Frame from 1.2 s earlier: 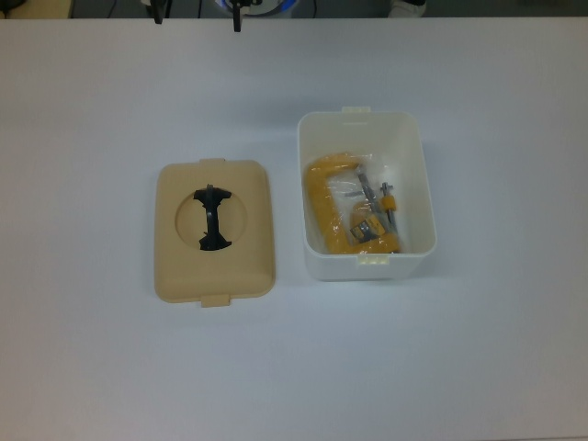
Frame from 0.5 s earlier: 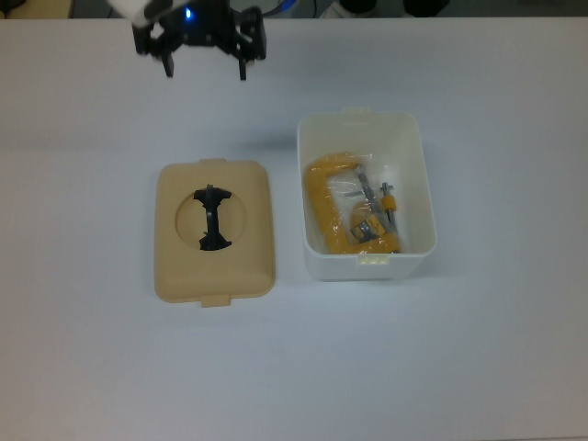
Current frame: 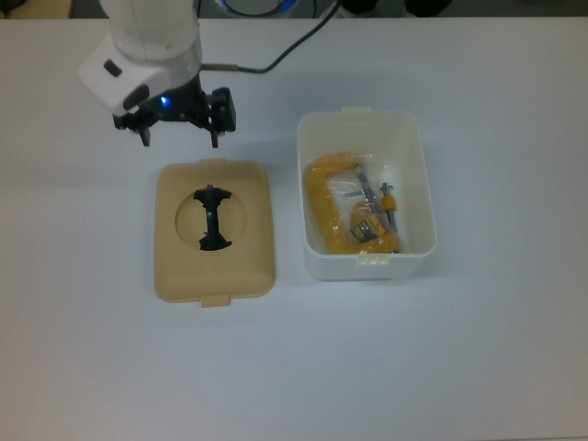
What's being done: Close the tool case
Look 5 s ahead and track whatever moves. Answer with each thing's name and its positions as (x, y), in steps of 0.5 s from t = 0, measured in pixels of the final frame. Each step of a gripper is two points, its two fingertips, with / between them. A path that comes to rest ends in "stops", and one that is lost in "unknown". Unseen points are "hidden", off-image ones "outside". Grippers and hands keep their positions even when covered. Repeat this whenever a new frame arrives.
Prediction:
tan lid with black handle: (214, 231) (214, 231) (212, 231) (198, 232) (185, 188) (228, 144) (320, 151) (356, 172) (361, 177) stops
gripper: (151, 142)/(214, 143) (179, 196)/(234, 198) (188, 205)/(218, 206) (197, 206)/(204, 206) (156, 168)/(163, 168) (220, 102)/(227, 103) (321, 112)/(329, 112) (357, 139)/(364, 139) (365, 143)/(372, 143) (350, 148)/(384, 147) (301, 122)/(368, 124)

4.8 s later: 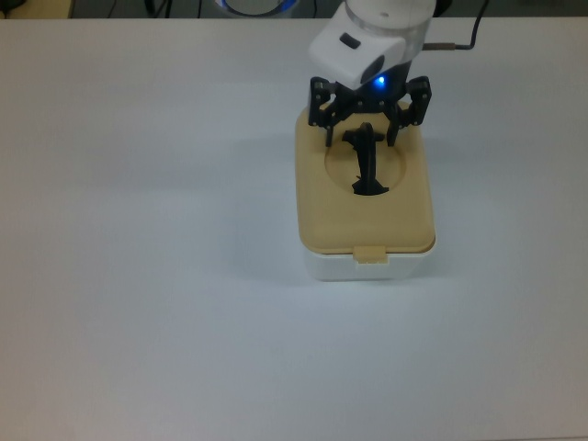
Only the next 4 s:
gripper: (333, 143)/(388, 143) (222, 60)/(292, 63) (142, 13)/(214, 23) (149, 20)/(220, 28) (146, 24)/(216, 32) stops

